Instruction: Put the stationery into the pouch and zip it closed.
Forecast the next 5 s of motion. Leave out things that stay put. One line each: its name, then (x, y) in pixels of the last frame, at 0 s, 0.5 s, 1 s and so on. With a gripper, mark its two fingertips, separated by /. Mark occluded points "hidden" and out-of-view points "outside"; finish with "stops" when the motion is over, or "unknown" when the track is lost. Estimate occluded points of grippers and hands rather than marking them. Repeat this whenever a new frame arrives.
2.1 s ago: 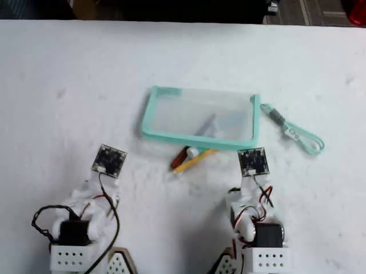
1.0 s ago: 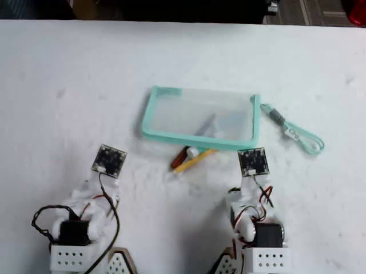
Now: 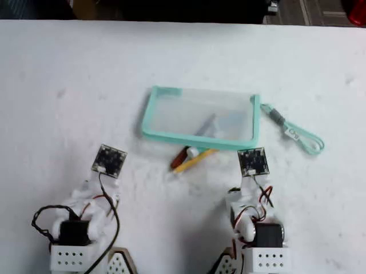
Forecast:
left gripper: (110, 178)/(113, 179) (110, 178)/(113, 179) (110, 178)/(113, 179) (110, 178)/(113, 179) (110, 178)/(113, 179) (110, 178)/(113, 179) (110, 178)/(113, 179) (109, 176)/(112, 177) (106, 172)/(109, 173) (86, 143)/(90, 144) (94, 119)/(97, 119)
right gripper: (240, 187)/(244, 187) (240, 187)/(244, 187) (240, 187)/(244, 187) (237, 168)/(241, 168) (217, 138)/(221, 136) (219, 132)/(223, 130) (240, 134)/(244, 134) stops

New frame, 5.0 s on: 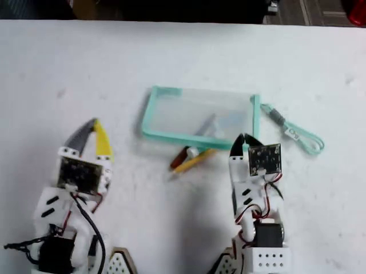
left gripper: (94, 119)/(97, 119) (127, 106)/(130, 107) (124, 112)/(128, 113) (122, 117)/(125, 118) (122, 116)/(125, 118) (122, 116)/(125, 117) (126, 118)/(130, 119) (126, 118)/(130, 119) (131, 122)/(135, 123) (134, 124)/(137, 125) (134, 124)/(137, 125)
right gripper: (241, 134)/(245, 134) (241, 135)/(245, 135) (241, 135)/(245, 135) (241, 135)/(245, 135) (241, 136)/(245, 136) (241, 136)/(245, 136) (240, 141)/(244, 140) (240, 144)/(244, 143) (243, 127)/(247, 126) (254, 114)/(259, 112) (267, 108)/(274, 107)

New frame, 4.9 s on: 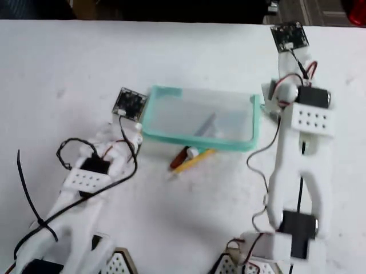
translucent pouch with teal trim: (201, 118) (201, 118) (198, 116) (197, 115) (197, 112) (195, 111) (183, 122) (173, 133) (171, 140) (160, 145) (144, 144)
teal zipper pull strap: (294, 130) (294, 130) (294, 130) (294, 129) (291, 119) (280, 105) (242, 96) (210, 89) (200, 91) (178, 97) (183, 95)
yellow pen: (203, 158) (203, 158) (203, 158) (203, 158) (203, 158) (203, 158) (203, 158) (204, 159) (209, 163) stops
green and white glue stick: (203, 147) (203, 147) (203, 147) (203, 147) (203, 147) (203, 147) (203, 147) (204, 149) (207, 154) hidden (207, 154)
left gripper: (134, 124)/(137, 125) (133, 124)/(136, 125) (133, 124)/(136, 125) (133, 124)/(136, 125) (133, 124)/(136, 125) (131, 123)/(135, 124) (124, 117)/(128, 119) (117, 115)/(120, 116) (116, 124)/(119, 124) (122, 137)/(125, 139) (86, 148)/(89, 149)
right gripper: (269, 108)/(274, 107) (259, 111)/(272, 110) (261, 115)/(277, 111) (266, 114)/(275, 110) (264, 103)/(271, 99) (253, 87)/(259, 84) (218, 87)/(224, 83) (189, 87)/(195, 83) (179, 89)/(185, 85) (154, 97)/(160, 91) (153, 93)/(162, 85)

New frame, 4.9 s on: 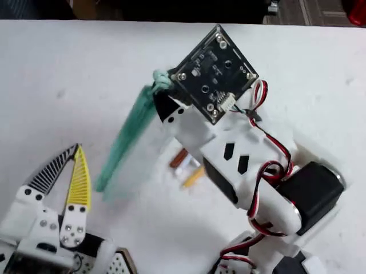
translucent pouch with teal trim: (144, 144) (145, 145) (139, 150) (128, 157) (123, 165) (126, 170) (139, 159) (136, 137) (131, 125) (132, 126) (135, 128)
teal zipper pull strap: (186, 92) (168, 103) (160, 119) (157, 136) (157, 144) hidden hidden hidden hidden hidden (150, 103)
left gripper: (77, 144)/(80, 145) (124, 163)/(127, 165) (147, 158)/(154, 167) (137, 152)/(154, 168) (106, 161)/(133, 177) (111, 152)/(144, 174) (123, 148)/(151, 169) (118, 130)/(141, 143) (113, 125)/(134, 136) (116, 132)/(135, 143) (121, 134)/(137, 138)
right gripper: (156, 90)/(165, 83) (142, 102)/(150, 96) (136, 121)/(142, 116) (137, 139)/(142, 134) (142, 150)/(147, 145) (151, 163)/(154, 157) (148, 165)/(152, 159) (136, 145)/(139, 139) (128, 122)/(132, 117) (126, 119)/(131, 114) (129, 109)/(134, 104)

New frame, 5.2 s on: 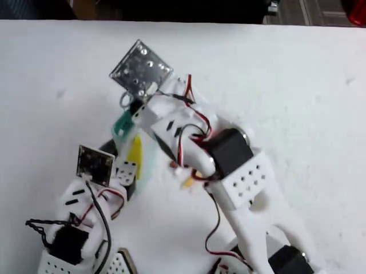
teal zipper pull strap: (150, 103) (164, 89) (177, 76) (185, 69) (215, 76) (195, 109) (179, 115) (164, 116) (163, 122) (167, 125) (173, 127)
left gripper: (122, 134)/(138, 135) (123, 135)/(137, 136) (124, 135)/(137, 136) (124, 135)/(137, 136) (122, 135)/(136, 136) (122, 136)/(134, 137) (121, 136)/(134, 136) (121, 135)/(134, 135) (120, 136)/(136, 137) (119, 140)/(142, 143) (118, 143)/(153, 148)
right gripper: (132, 102)/(137, 98) (145, 86)/(151, 82) (157, 74)/(162, 70) (164, 68)/(169, 64) (183, 77)/(191, 70) (196, 122)/(224, 104) (178, 123)/(209, 105) (168, 117)/(201, 103) (203, 121)/(232, 110) (231, 130)/(255, 127) (227, 139)/(248, 140)

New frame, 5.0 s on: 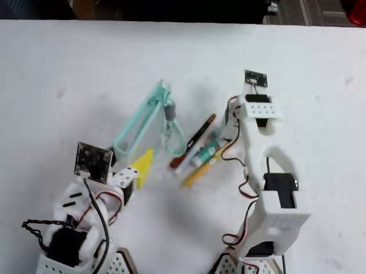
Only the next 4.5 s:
yellow pen: (209, 163) (209, 164) (209, 164) (211, 165) (214, 166) (216, 166) (218, 166) (223, 153) (229, 116) (233, 87)
right gripper: (227, 139)/(248, 140) (223, 142)/(242, 142) (224, 144)/(240, 144) (222, 146)/(237, 148) (227, 143)/(239, 146) (225, 144)/(238, 146) (219, 149)/(232, 150) (227, 134)/(235, 135) (230, 96)/(239, 97) (233, 67)/(242, 66)

